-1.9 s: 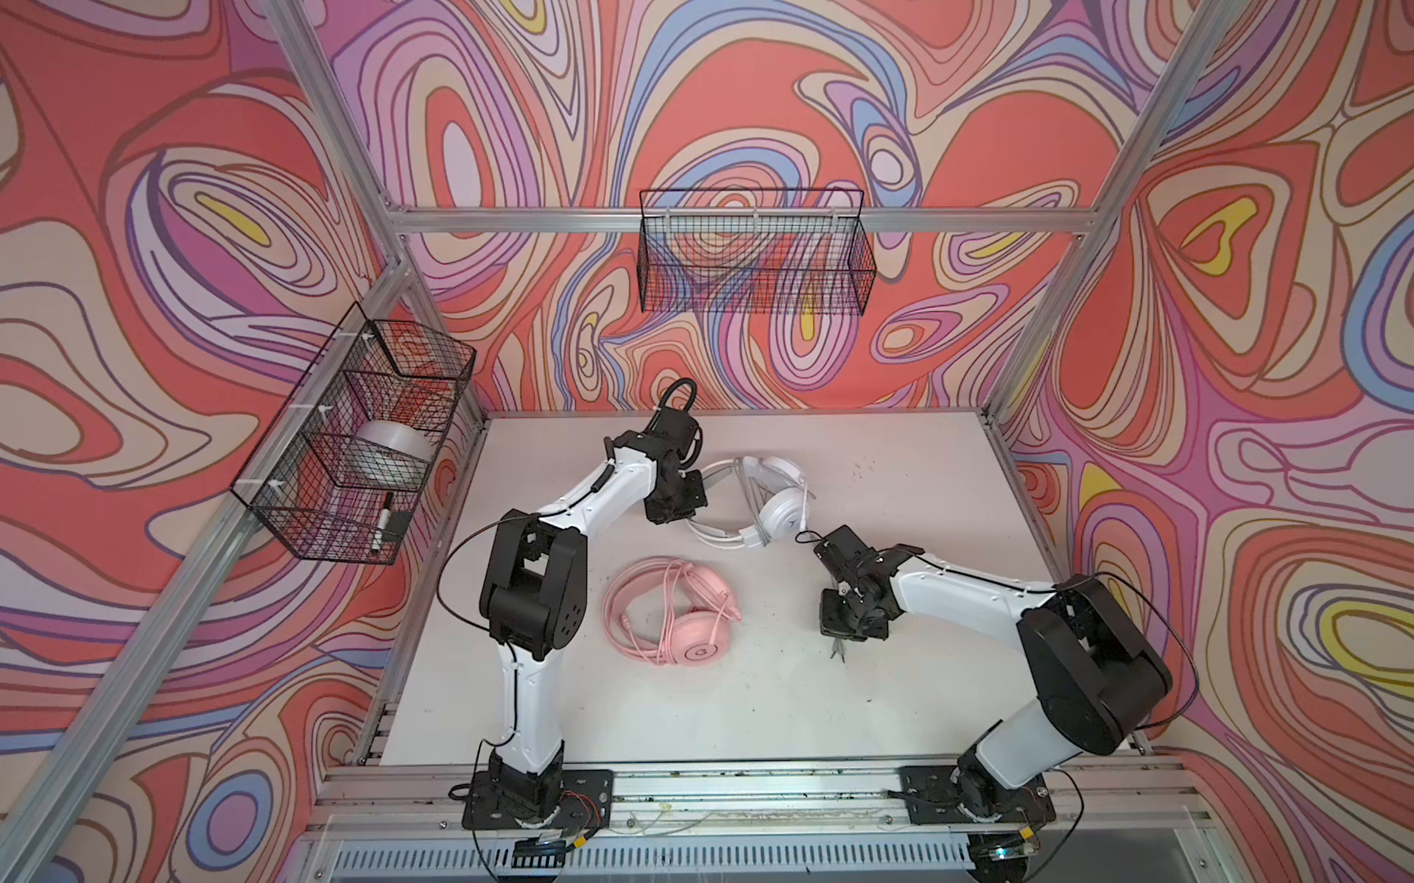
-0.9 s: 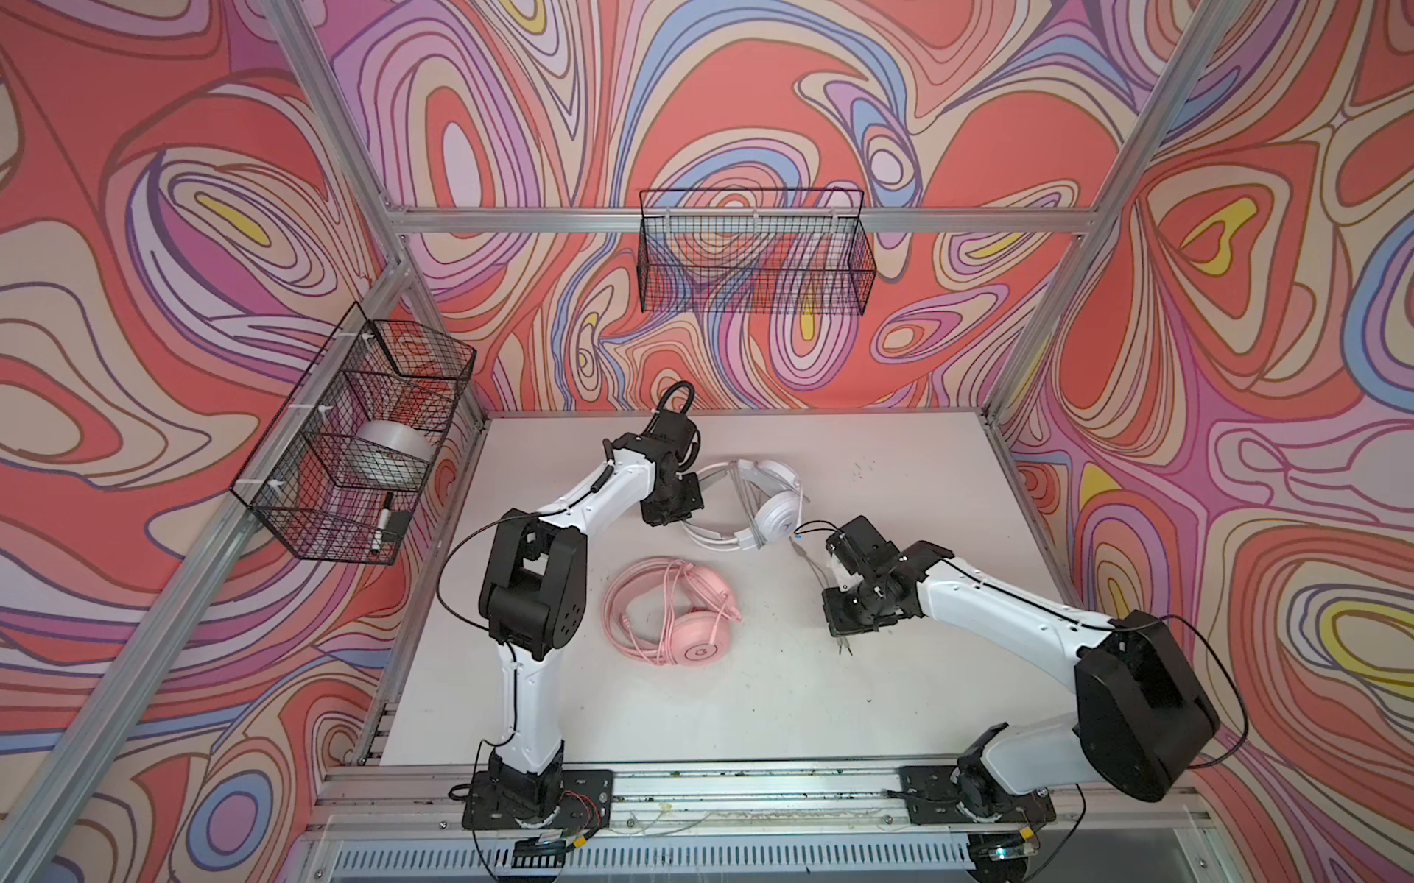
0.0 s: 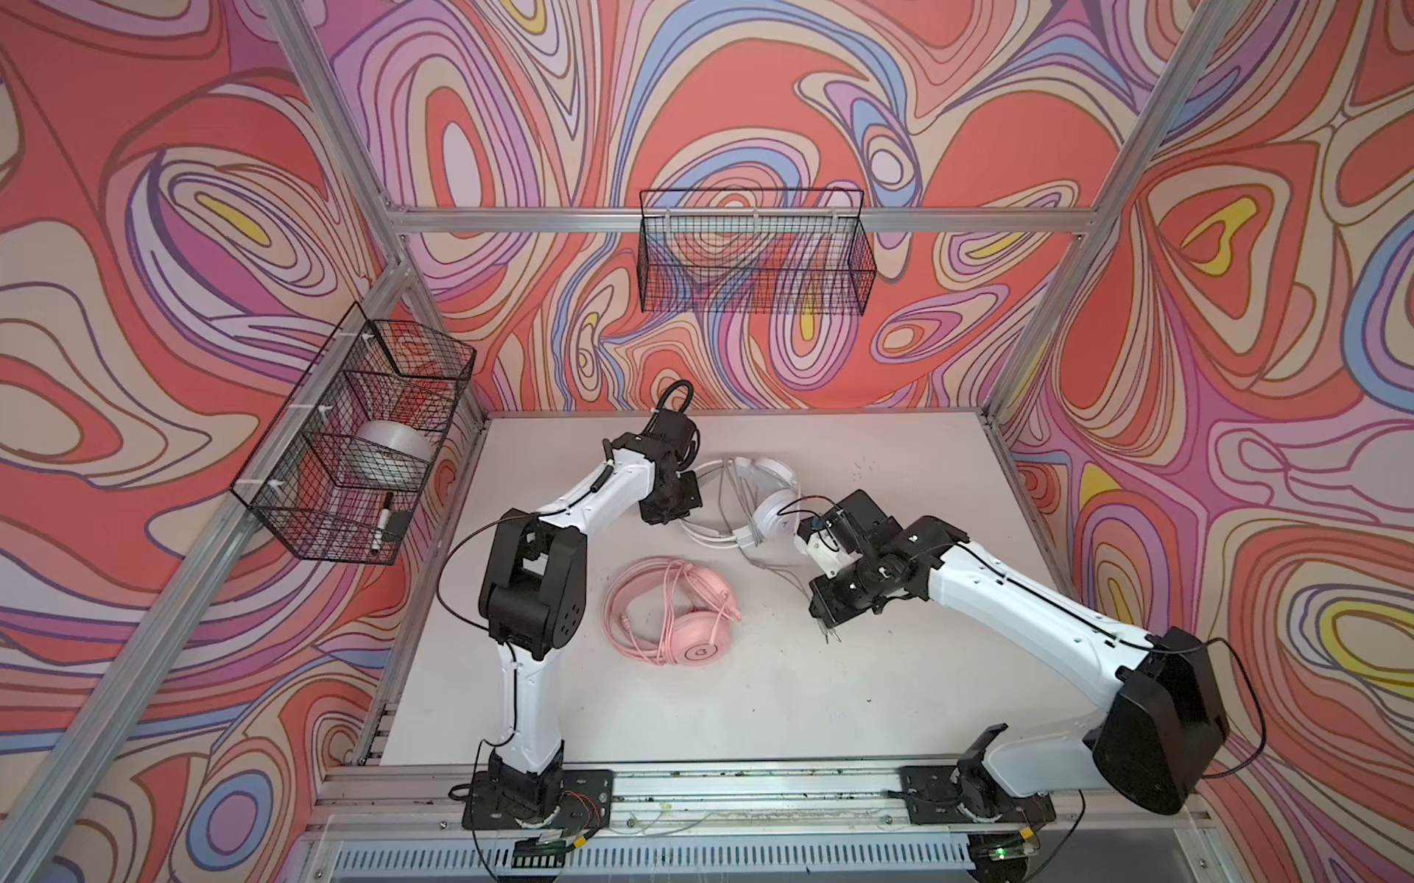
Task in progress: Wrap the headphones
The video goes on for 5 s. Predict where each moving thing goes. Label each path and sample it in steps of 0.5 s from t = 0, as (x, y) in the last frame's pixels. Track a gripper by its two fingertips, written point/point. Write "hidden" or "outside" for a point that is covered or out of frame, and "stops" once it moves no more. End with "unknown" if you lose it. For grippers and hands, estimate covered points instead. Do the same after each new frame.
white headphones with cable: (740, 501) (736, 494) (736, 492) (738, 492) (738, 499) (739, 504) (743, 507) (748, 509) (753, 512) (762, 516) (768, 519)
robot's right gripper: (813, 612)/(816, 611) (826, 611)/(829, 610) (829, 612)/(832, 610) (830, 605)/(833, 603) (810, 581)/(812, 579) (802, 538)/(803, 535) (813, 546)/(814, 542) (820, 545)/(820, 541) (824, 501)/(825, 498) (820, 466)/(821, 463) (810, 452)/(812, 449)

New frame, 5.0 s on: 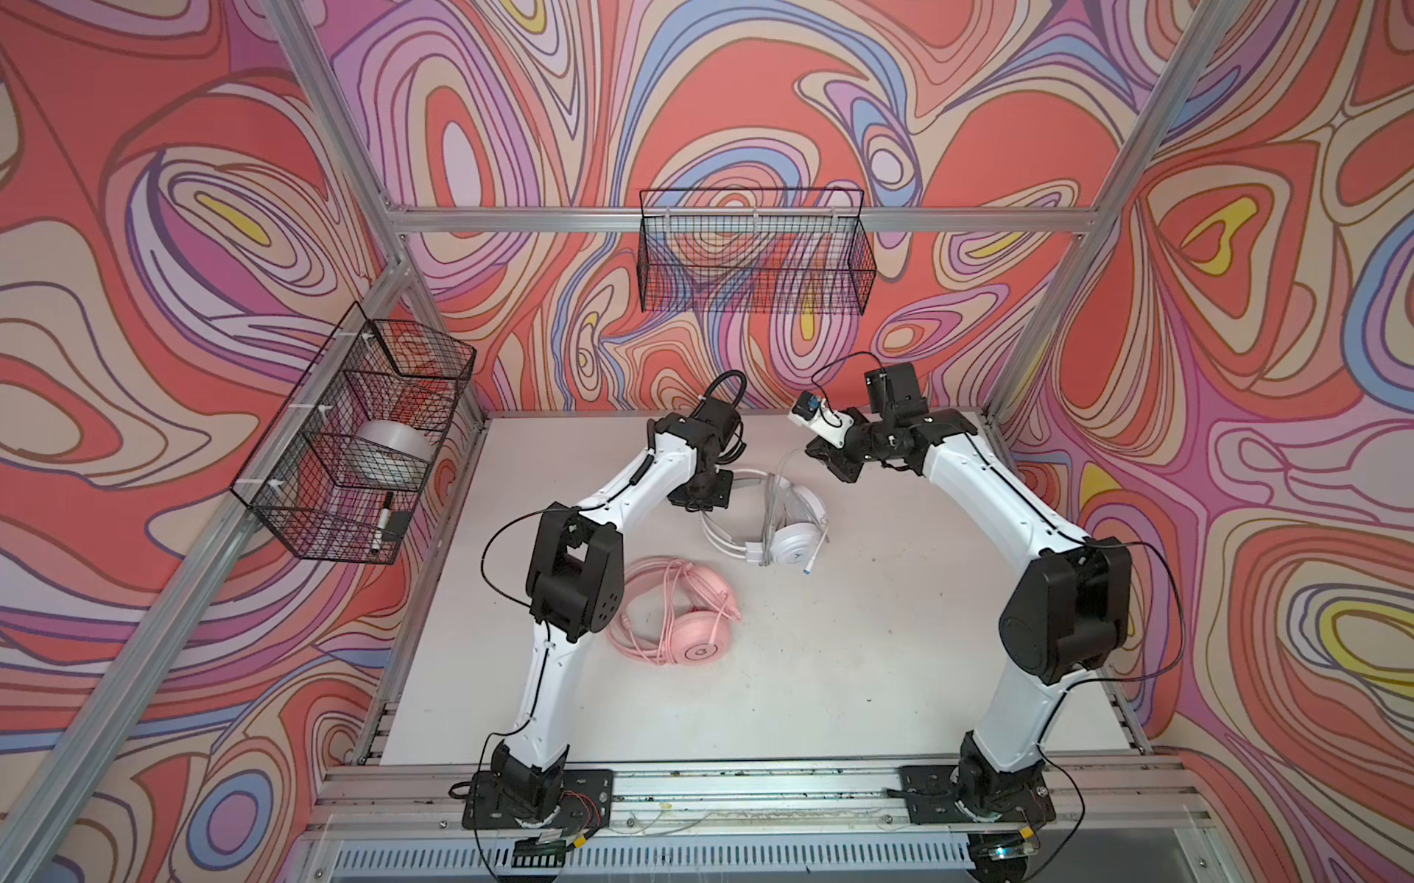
robot's right gripper: (809, 452)/(810, 450) (800, 458)/(801, 456) (796, 463)/(797, 462) (795, 463)/(797, 462) (797, 465)/(803, 458) (803, 467)/(812, 457) (808, 460)/(821, 447) (825, 466)/(841, 455) (830, 451)/(850, 439) (840, 434)/(863, 423) (849, 421)/(892, 406)

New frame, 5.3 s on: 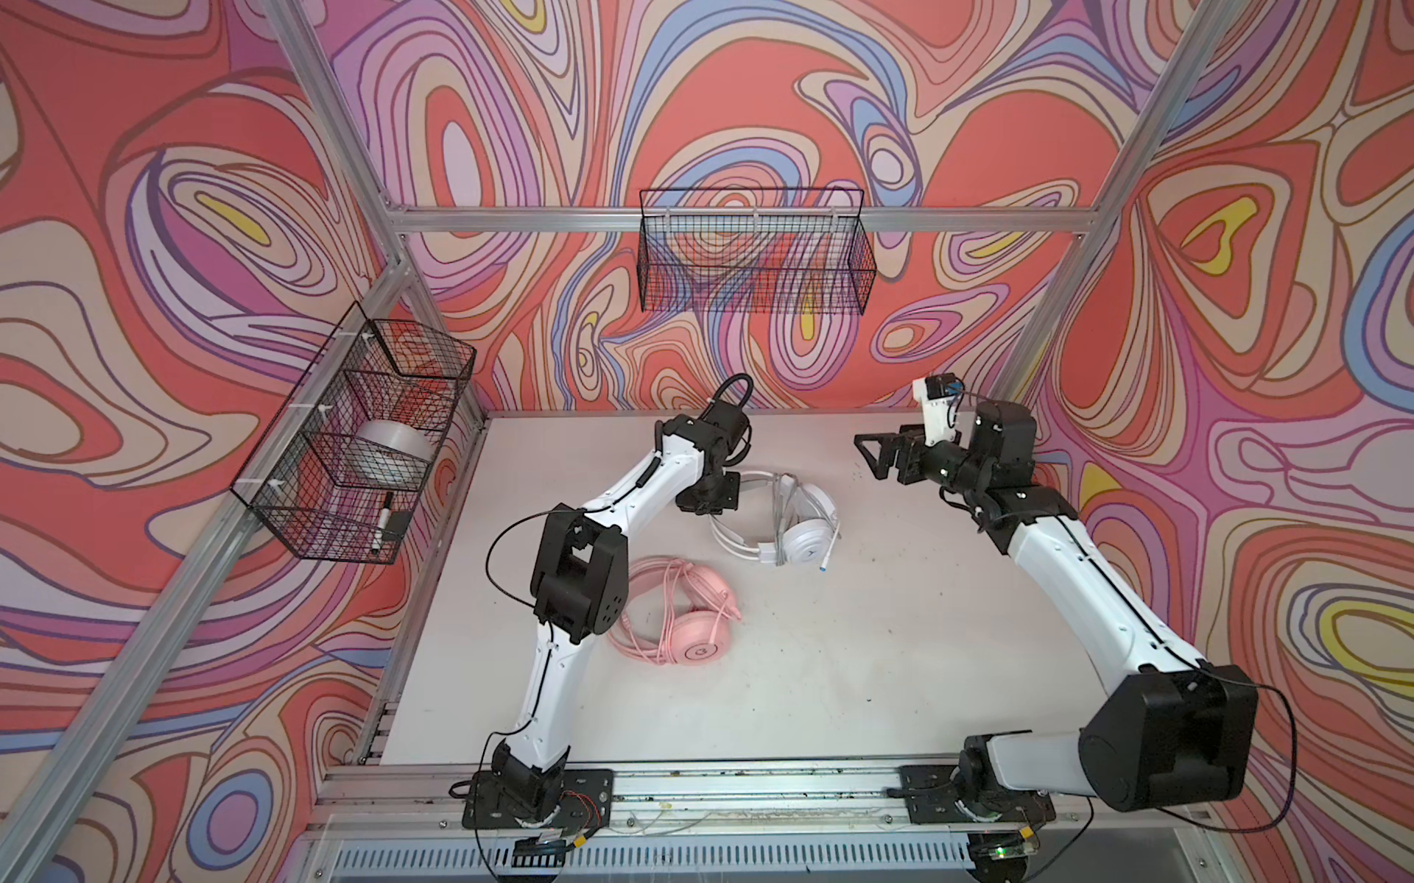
robot's left gripper: (714, 512)/(717, 512) (719, 518)/(721, 518) (705, 518)/(707, 518) (700, 513)/(710, 513) (689, 510)/(723, 509) (669, 476)/(718, 474) (578, 483)/(636, 479) (525, 545)/(581, 532) (522, 554)/(577, 541) (528, 541)/(582, 533) (537, 538)/(589, 533)
robot's right gripper: (857, 439)/(900, 431) (864, 517)/(906, 515) (865, 523)/(907, 522) (864, 524)/(905, 525) (864, 525)/(906, 525) (866, 501)/(909, 502) (882, 490)/(933, 493) (892, 508)/(945, 515) stops

